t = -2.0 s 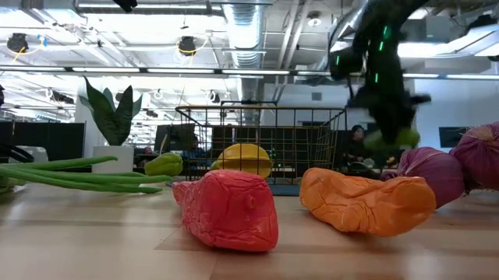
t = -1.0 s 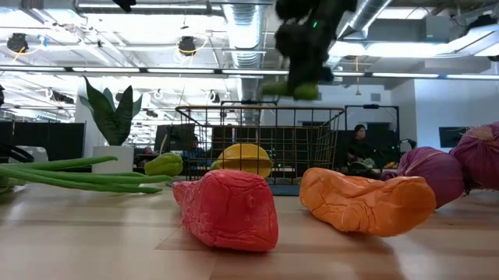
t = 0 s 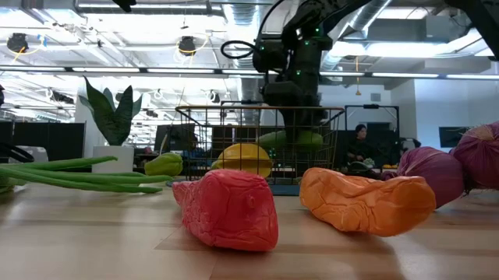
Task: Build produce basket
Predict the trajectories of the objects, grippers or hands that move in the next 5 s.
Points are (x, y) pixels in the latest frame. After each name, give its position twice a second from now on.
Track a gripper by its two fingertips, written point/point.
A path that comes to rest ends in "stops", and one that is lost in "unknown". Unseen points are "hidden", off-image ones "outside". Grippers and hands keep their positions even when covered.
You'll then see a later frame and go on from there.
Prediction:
green cucumber: (290, 141) (295, 168) stops
string of purple onions: (454, 166) (454, 166) (454, 166) (454, 166) (454, 166) (454, 166) (451, 165) (440, 155) (418, 37) (342, 13) (292, 61)
robot's right gripper: (287, 146)/(297, 149) (290, 144)/(300, 148) (329, 83)/(333, 86) (400, 64)/(406, 67) (412, 122)/(418, 125) (425, 182)/(425, 178) (422, 196)/(424, 194) (413, 156)/(413, 156) (365, 23)/(365, 23) outside (270, 32)/(270, 32)

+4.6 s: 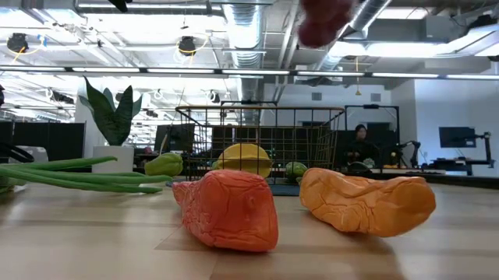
string of purple onions: (324, 14) (284, 72) (265, 113) (277, 127) (281, 133) (276, 123) (271, 117) (275, 131) (278, 138) stops
yellow starfruit: (244, 161) (244, 161) (243, 161) (239, 161) (235, 161) (231, 161) (229, 161) (221, 161) stops
robot's left gripper: (126, 12)/(130, 4) (126, 12)/(130, 4) (126, 12)/(130, 4) (126, 13)/(130, 4) (126, 13)/(130, 4) (126, 13)/(130, 4) (126, 13)/(130, 4) (127, 13)/(130, 4) (142, 12)/(143, 5) (175, 40)/(174, 35) (174, 112)/(173, 108)
robot's right gripper: outside (266, 44)/(266, 44) (268, 80)/(268, 80) (281, 89)/(281, 89) (283, 93)/(284, 93) (273, 74)/(277, 74) (275, 58)/(280, 59) (275, 64)/(282, 65) (268, 34)/(278, 41) (320, 6)/(328, 14) outside

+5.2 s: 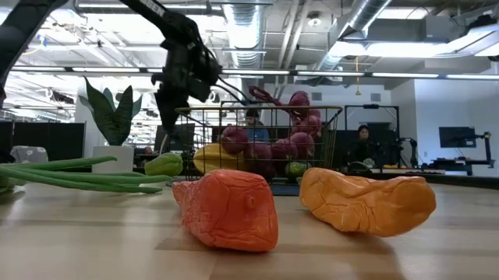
plant in white pot: (113, 131) (113, 131) (113, 131) (113, 131) (113, 131) (113, 131) (115, 131) (121, 131) (131, 131) (123, 131) (123, 131)
robot's left gripper: (168, 133)/(165, 129) (167, 134)/(164, 132) (178, 134)/(176, 133) (175, 133)/(174, 131) (151, 127)/(149, 123) (146, 114)/(143, 113) (151, 138)/(147, 137) (160, 145)/(151, 147) (171, 143)/(161, 146) (163, 126)/(157, 126) (163, 96)/(156, 90)

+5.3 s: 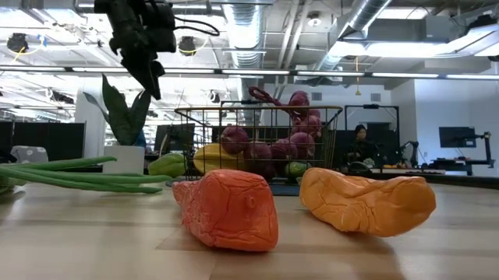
light green chayote: (168, 166) (168, 166) (168, 166) (168, 166) (168, 166) (168, 166) (168, 166) (168, 166) (164, 165) (176, 124) (202, 65)
robot's left gripper: (159, 99)/(154, 95) (167, 97)/(162, 94) (168, 98)/(162, 97) (167, 98)/(163, 98) (171, 101)/(162, 104) (173, 136)/(161, 145) (179, 144)/(169, 150) (177, 153)/(166, 157) (175, 163)/(167, 167) (181, 137)/(178, 138) (219, 52)/(217, 46)

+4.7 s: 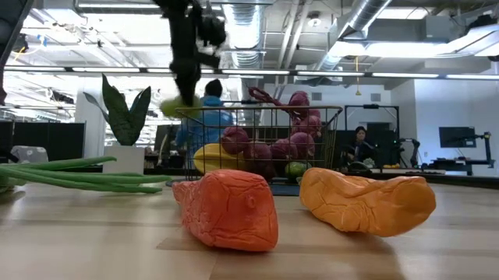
light green chayote: (181, 107) (216, 37) (220, 75) (219, 108) hidden hidden hidden hidden hidden hidden hidden
robot's left gripper: (192, 105)/(190, 106) (227, 36)/(223, 28) (232, 83)/(228, 80) (231, 105)/(230, 103) (237, 102)/(236, 100) (234, 58)/(233, 46) outside outside outside outside outside

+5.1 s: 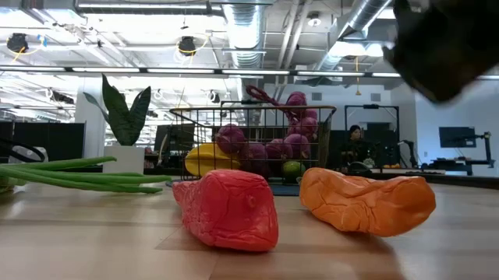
yellow lemon: hidden (360, 28) (279, 68) (274, 115) (274, 143) stops
orange sweet potato: (367, 202) (367, 202) (367, 202) (367, 202) (367, 202) (367, 202) (367, 202) (368, 202) (370, 203) (372, 204) (337, 172)
robot's right gripper: outside (298, 5)/(312, 26) (264, 75)/(275, 84) (262, 136)/(272, 140) (261, 89)/(287, 101) outside outside (332, 30)/(432, 79) (295, 177)/(401, 208) (338, 218)/(394, 229) (291, 13)/(294, 15)

